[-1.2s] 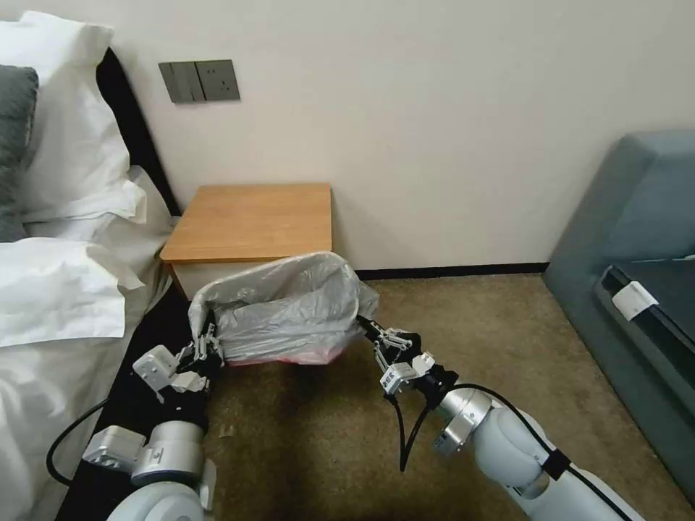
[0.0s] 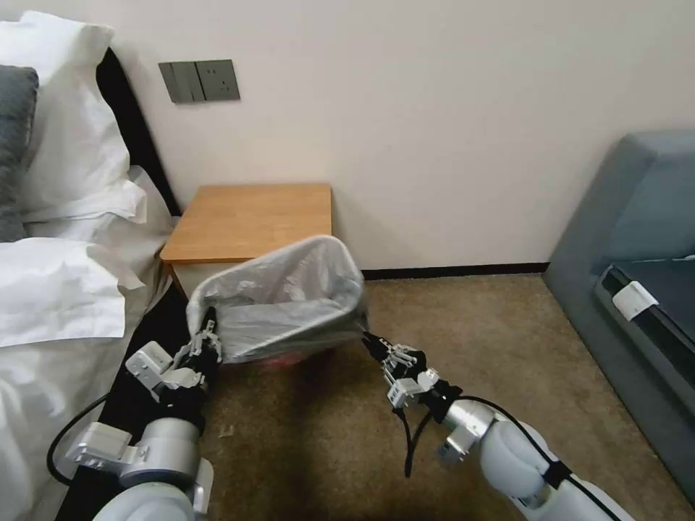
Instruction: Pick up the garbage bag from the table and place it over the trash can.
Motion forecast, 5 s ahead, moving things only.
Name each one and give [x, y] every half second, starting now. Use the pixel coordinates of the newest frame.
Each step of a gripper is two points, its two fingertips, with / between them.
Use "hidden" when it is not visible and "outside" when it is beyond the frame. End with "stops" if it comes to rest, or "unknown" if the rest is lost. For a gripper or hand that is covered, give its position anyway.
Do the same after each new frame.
translucent gray garbage bag: [278, 302] [268, 315] [276, 345] [282, 348] [286, 348] [290, 347] [292, 348] [289, 353] [307, 377] [329, 405] [327, 414]
small rectangular trash can: [277, 305] [268, 318] [276, 346] [282, 351] [287, 350] [291, 350] [293, 350] [290, 355] [307, 379] [329, 407] [327, 416]
robot's left gripper: [205, 313]/[208, 311] [200, 321]/[203, 318] [211, 324]/[216, 323] [220, 326]/[225, 326] [225, 328]/[230, 328] [229, 324]/[234, 324] [239, 323]/[244, 323] [225, 330]/[230, 330] [251, 360]/[255, 358] [266, 382]/[270, 381] [262, 390]/[282, 383]
robot's right gripper: [368, 337]/[365, 344] [394, 318]/[373, 348] [366, 285]/[350, 304] [329, 324]/[329, 324] [287, 348]/[287, 348] [277, 341]/[277, 341] [271, 345]/[271, 345] [279, 353]/[279, 353] [350, 306]/[340, 319] [402, 300]/[364, 327] [397, 312]/[353, 346]

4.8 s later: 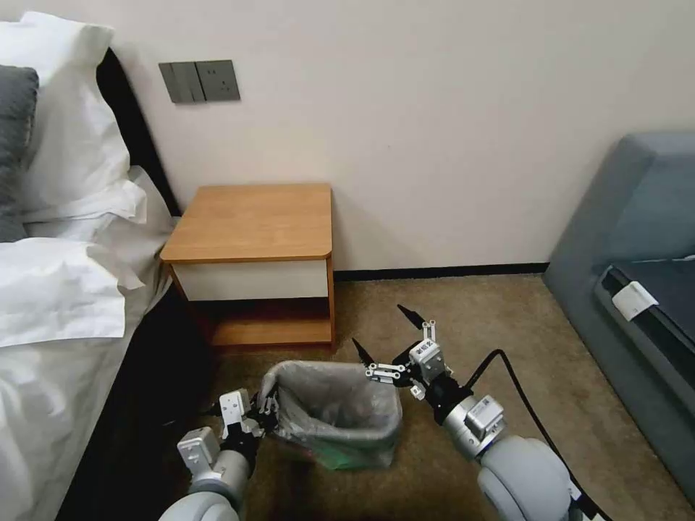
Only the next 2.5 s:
translucent gray garbage bag: [331, 414] [320, 414] stops
robot's left gripper: [267, 386]/[276, 383] [250, 391]/[284, 379] [220, 379]/[267, 364] [212, 349]/[262, 347] stops
robot's right gripper: [399, 309]/[355, 341] [395, 313]/[352, 346] [391, 313]/[347, 346] [431, 336]/[381, 342] [443, 337]/[392, 343] [442, 337]/[392, 342]

